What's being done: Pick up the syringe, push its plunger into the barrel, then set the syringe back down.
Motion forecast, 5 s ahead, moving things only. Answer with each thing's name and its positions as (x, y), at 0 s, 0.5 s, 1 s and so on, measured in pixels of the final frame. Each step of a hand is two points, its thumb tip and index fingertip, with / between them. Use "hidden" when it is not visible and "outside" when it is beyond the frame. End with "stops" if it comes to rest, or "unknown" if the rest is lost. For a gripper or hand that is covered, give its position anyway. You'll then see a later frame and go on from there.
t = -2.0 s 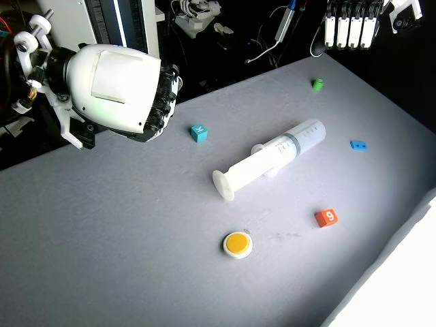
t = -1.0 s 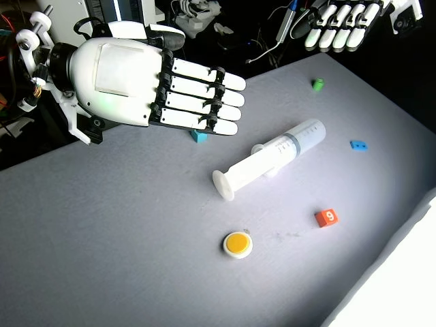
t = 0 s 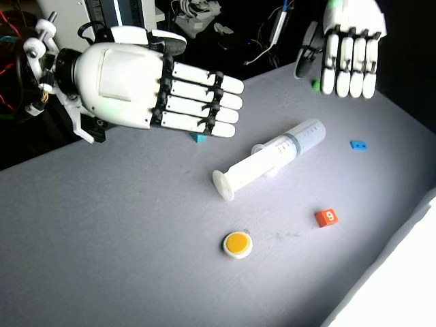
large translucent plastic syringe: (270, 157) (270, 157) (270, 157) (270, 157) (270, 157) (270, 156) (264, 152) (261, 148) (276, 134) (291, 121) (296, 116)
left robot hand: (186, 44)/(243, 87) (188, 48)/(244, 94) (189, 43)/(246, 89) (187, 38)/(245, 81) (186, 36)/(245, 77) (187, 37)/(245, 76) (187, 35)/(245, 75) (188, 36)/(246, 79) (207, 43)/(256, 105) (225, 49)/(265, 132) (239, 50)/(274, 138)
right robot hand: (298, 76)/(326, 93) (280, 84)/(325, 121) (261, 99)/(300, 141) (261, 115)/(297, 158) (262, 126)/(296, 168) (262, 131)/(294, 172) (263, 131)/(283, 166) (258, 124)/(277, 158) (269, 108)/(293, 145) (279, 93)/(309, 131) (282, 89)/(313, 128)

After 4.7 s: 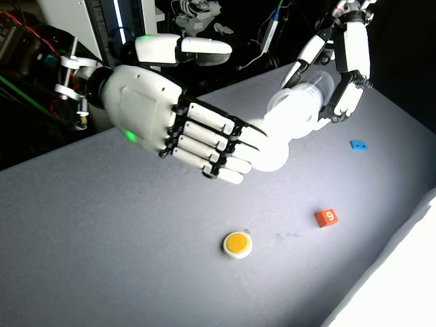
large translucent plastic syringe: (295, 117) (296, 115) (297, 114) (298, 113) (300, 111) (301, 109) (303, 107) (303, 107) (302, 108) (297, 112) (283, 128)
left robot hand: (231, 51)/(268, 140) (243, 50)/(277, 138) (254, 48)/(286, 136) (266, 47)/(295, 134) (270, 45)/(297, 125) (273, 40)/(300, 115) (277, 33)/(304, 104) (272, 24)/(303, 90) (249, 35)/(283, 106) (221, 52)/(260, 123) (198, 70)/(244, 122)
right robot hand: (283, 88)/(314, 127) (282, 89)/(313, 128) (282, 91)/(312, 128) (281, 92)/(311, 129) (283, 92)/(310, 128) (285, 91)/(310, 128) (286, 89)/(309, 127) (289, 84)/(310, 128) (286, 89)/(308, 130) (280, 98)/(303, 134) (270, 115)/(289, 149)

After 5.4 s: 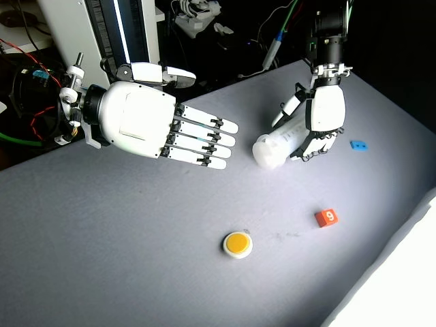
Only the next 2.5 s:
left robot hand: (196, 79)/(238, 129) (196, 77)/(239, 126) (197, 75)/(241, 124) (197, 73)/(241, 123) (195, 80)/(222, 117) (193, 93)/(191, 108)
right robot hand: (273, 127)/(292, 159) (270, 128)/(289, 162) (266, 128)/(303, 169) (263, 101)/(308, 147) (276, 72)/(305, 107) (295, 50)/(304, 68)

